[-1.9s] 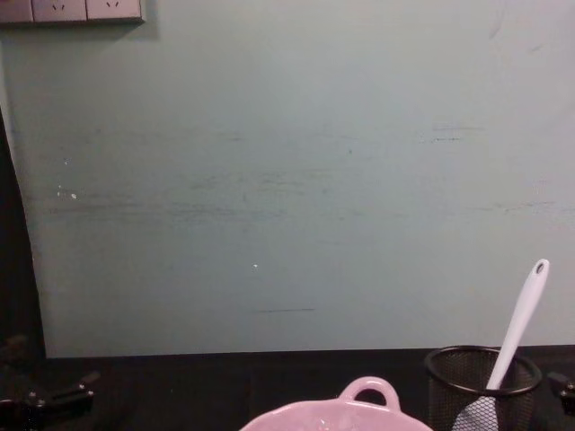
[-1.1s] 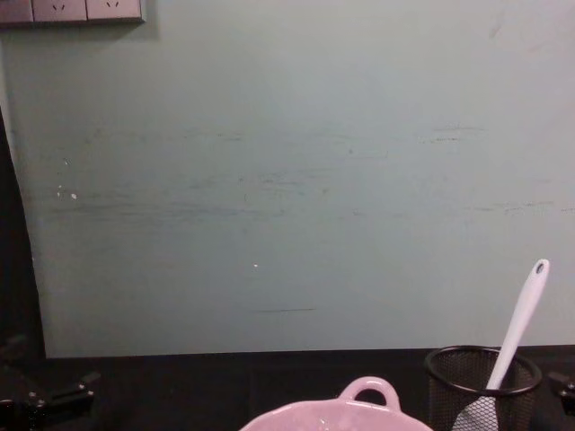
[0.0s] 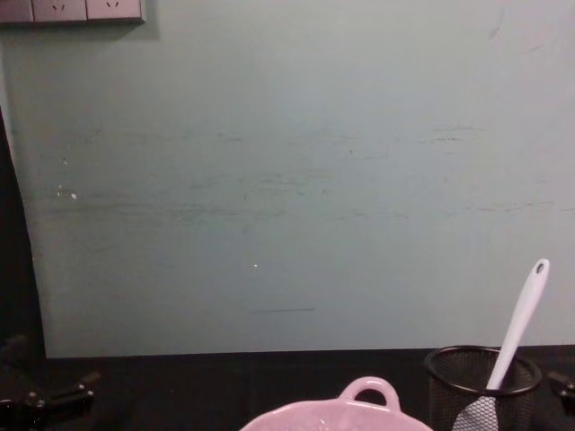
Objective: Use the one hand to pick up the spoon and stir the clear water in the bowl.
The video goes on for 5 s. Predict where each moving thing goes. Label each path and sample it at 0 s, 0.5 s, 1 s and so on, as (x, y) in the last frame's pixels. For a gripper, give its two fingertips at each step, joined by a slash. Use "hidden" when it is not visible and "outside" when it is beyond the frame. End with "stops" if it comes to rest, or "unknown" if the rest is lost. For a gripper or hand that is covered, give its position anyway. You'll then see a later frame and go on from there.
white silicone spatula: (500, 366) (500, 366) (500, 366) (500, 366) (500, 366) (500, 366) (500, 366) (500, 366) (500, 366) (503, 365) (502, 346)
robot's right gripper: (558, 382)/outside (558, 382)/outside (558, 382)/outside (558, 381)/outside outside (553, 320)/outside (532, 279)/(573, 311) (525, 263)/(564, 297) (520, 259)/(552, 286) (533, 266)/(546, 278) (543, 251)/(547, 254)

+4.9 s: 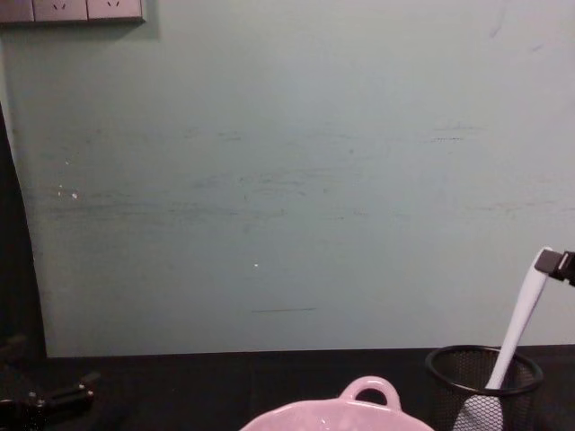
white silicone spatula: (504, 357) (494, 300) (489, 252) (490, 232) (480, 232) (389, 293) (318, 362) (316, 367) (362, 353) (321, 380) (302, 382)
robot's right gripper: (544, 258)/(548, 262) (515, 193)/(520, 195) (495, 119)/(500, 120) (497, 110)/(502, 110) (497, 108)/(502, 109) (370, 143)/(375, 143) (322, 251)/(328, 250) (303, 245)/(308, 245) (363, 238)/(368, 238) (323, 263)/(329, 261) (286, 255)/(292, 254)

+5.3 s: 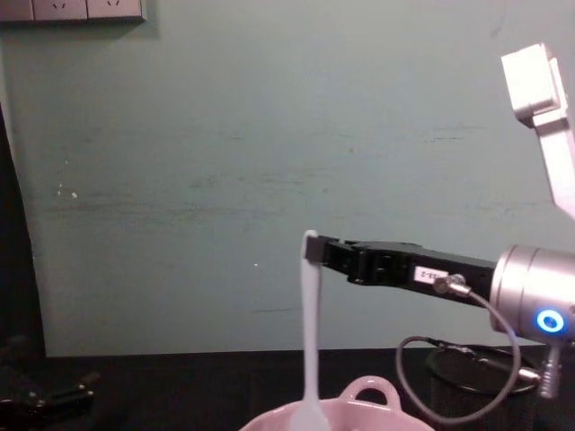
white silicone spatula: (311, 362) (365, 357) (322, 398) (291, 378) (365, 355) (311, 380) (292, 391) (326, 382) (361, 373) (330, 372) (282, 373)
robot's right gripper: (312, 246)/(318, 245) (365, 243)/(371, 242) (314, 266)/(320, 264) (286, 255)/(292, 254) (360, 238)/(365, 237) (333, 251)/(339, 249) (264, 253)/(271, 251) (339, 241)/(345, 239) (369, 237)/(375, 235) (295, 268)/(301, 265) (277, 249)/(284, 247)

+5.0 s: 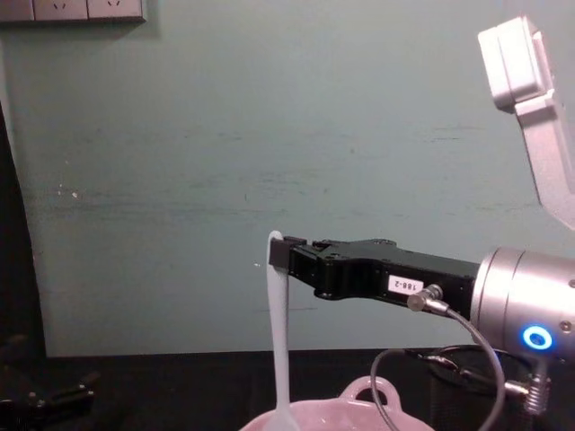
white silicone spatula: (282, 373) (333, 362) (340, 377) (298, 382) (284, 381) (289, 387) (294, 393) (319, 380) (357, 353) (332, 359) (308, 366)
robot's right gripper: (277, 249)/(284, 247) (331, 235)/(337, 233) (345, 247)/(351, 245) (284, 251)/(290, 249) (302, 248)/(309, 247) (354, 241)/(360, 240) (321, 262)/(327, 260) (287, 250)/(294, 249) (359, 238)/(365, 238) (358, 251)/(364, 249) (284, 260)/(291, 258)

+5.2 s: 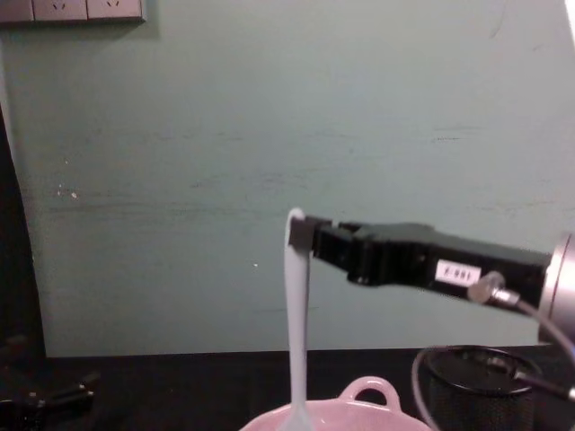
white silicone spatula: (298, 368) (364, 326) (430, 284) (485, 263) (490, 318) (486, 349) (480, 362) (479, 369) (484, 372) stops
black mesh utensil holder: (482, 404) (482, 404) (482, 404) (482, 404) (482, 404) (482, 404) (476, 404) (467, 404) stops
robot's right gripper: (297, 230)/(304, 228) (368, 123)/(374, 122) (458, 88)/(465, 88) (492, 145)/(498, 145) (512, 209)/(518, 210) (504, 246)/(509, 247) (500, 254)/(504, 256) (500, 266)/(504, 268) (505, 259)/(527, 268) (545, 240)/outside outside

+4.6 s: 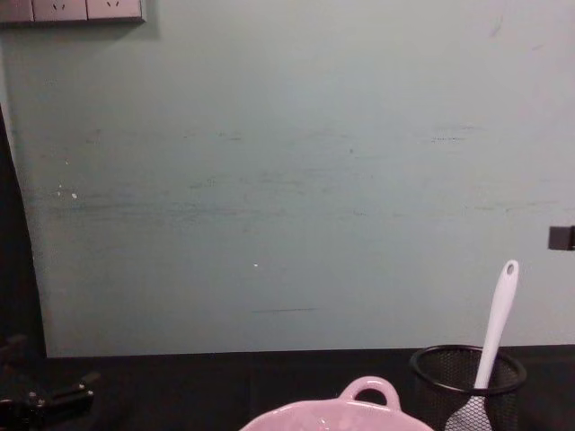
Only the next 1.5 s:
robot's right gripper: (555, 239)/outside outside outside (573, 392)/outside

